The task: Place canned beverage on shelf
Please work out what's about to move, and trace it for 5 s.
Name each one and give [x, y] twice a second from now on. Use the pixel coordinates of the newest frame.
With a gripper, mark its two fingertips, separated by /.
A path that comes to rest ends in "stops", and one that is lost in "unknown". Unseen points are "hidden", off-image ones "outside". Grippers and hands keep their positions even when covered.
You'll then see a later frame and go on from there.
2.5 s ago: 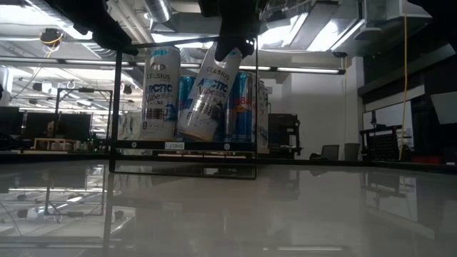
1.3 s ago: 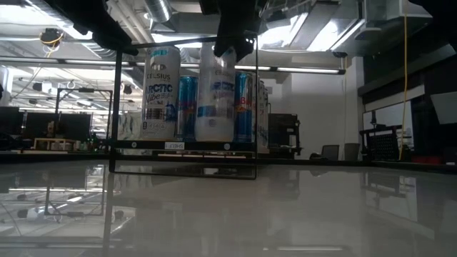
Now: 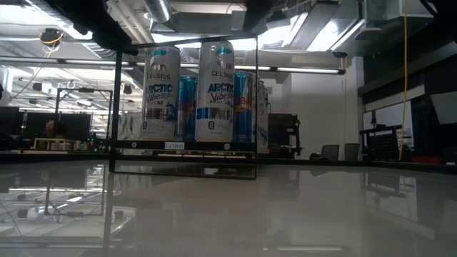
white and blue Celsius Arctic Vibe can: [216, 91] [216, 91] [216, 91] [212, 91] [206, 92] [202, 92] stops
robot's left gripper: [138, 54]/[132, 43] [138, 54]/[131, 43] [138, 54]/[131, 44] [138, 54]/[131, 44] [138, 54]/[131, 44] [138, 54]/[131, 44] [136, 44]/[122, 21] [99, 23]/outside [58, 10]/outside outside outside
robot's right gripper: [249, 10]/[247, 32] outside/[268, 30] [290, 31]/[262, 56] [262, 46]/[237, 65] [247, 38]/[221, 56] [237, 42]/[212, 57] [243, 29]/[217, 47] [284, 2]/[255, 27] [319, 24]/[293, 50] [312, 26]/[291, 52] [310, 24]/[289, 51]

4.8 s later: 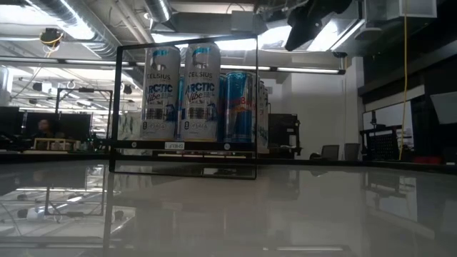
white and yellow Celsius can: hidden hidden hidden hidden hidden [11, 111] [33, 103] [55, 101] [56, 101] [71, 102] [75, 111]
robot's left gripper: outside outside outside outside outside outside [26, 91]/outside [70, 93]/[38, 95] [67, 92]/[39, 96] [79, 95]/[57, 100] [85, 106]/[63, 110]

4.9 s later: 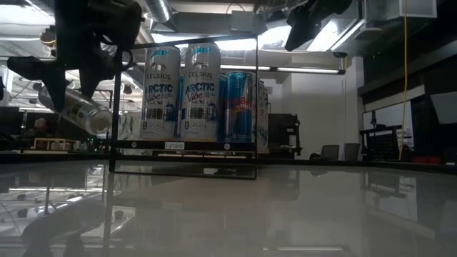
white and yellow Celsius can: [75, 109] [76, 119] [64, 138] [61, 145] [66, 146] [73, 151] [73, 151] [65, 150] [49, 150] [28, 149] [8, 147]
robot's left gripper: [84, 102]/[63, 106] [86, 114]/[63, 116] [68, 136]/[40, 138] [71, 139]/[36, 142] [78, 140]/[44, 144] [88, 141]/[52, 147] [94, 124]/[65, 129] [58, 107]/[77, 107] [51, 104]/[93, 102] [6, 111]/[61, 112] [16, 117]/[66, 117]

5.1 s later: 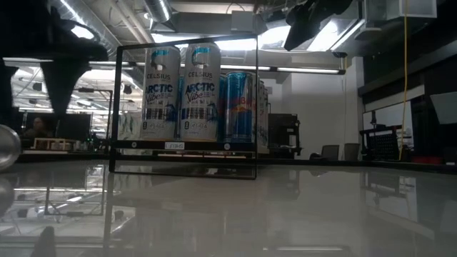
white and yellow Celsius can: [4, 147] [3, 147] [10, 148] [6, 148] [5, 147] [4, 146] [4, 146] [14, 148] [57, 133] [96, 108] [110, 101]
robot's left gripper: [12, 116]/[60, 118] outside outside/[5, 128] outside/[15, 142] outside/[17, 147] outside/[17, 146] outside/[11, 157] outside/[26, 157] [67, 128]/[93, 126] [111, 89]/[129, 87] [108, 101]/[126, 97]

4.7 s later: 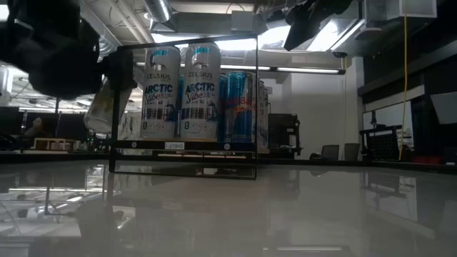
white and yellow Celsius can: [111, 98] [109, 103] [106, 107] [101, 82] [90, 38] [79, 14] hidden hidden hidden hidden [158, 0]
robot's left gripper: [116, 87]/[133, 84] [108, 105]/[126, 102] [110, 105]/[127, 100] [112, 80]/[127, 72] [112, 37]/[123, 23] [118, 6]/outside outside outside outside outside outside
robot's right gripper: [311, 26]/[288, 50] [311, 25]/[288, 50] outside/[263, 24] outside/[261, 22] outside/[250, 8] outside outside outside outside outside outside

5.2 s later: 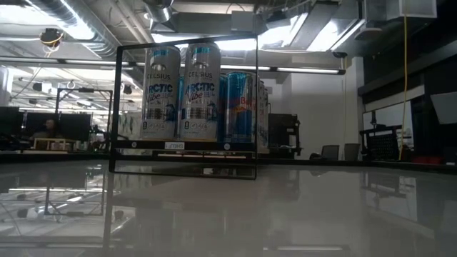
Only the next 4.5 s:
white and yellow Celsius can: [159, 1] [162, 2] [187, 4] [193, 7] [198, 10] [199, 10] [196, 13] [178, 30] [165, 53] [161, 84]
robot's left gripper: outside outside outside outside outside outside outside outside [167, 39]/[174, 31] [167, 65]/[174, 58]
robot's right gripper: outside outside outside outside outside outside outside outside outside/[268, 6] [269, 21]/[268, 44]

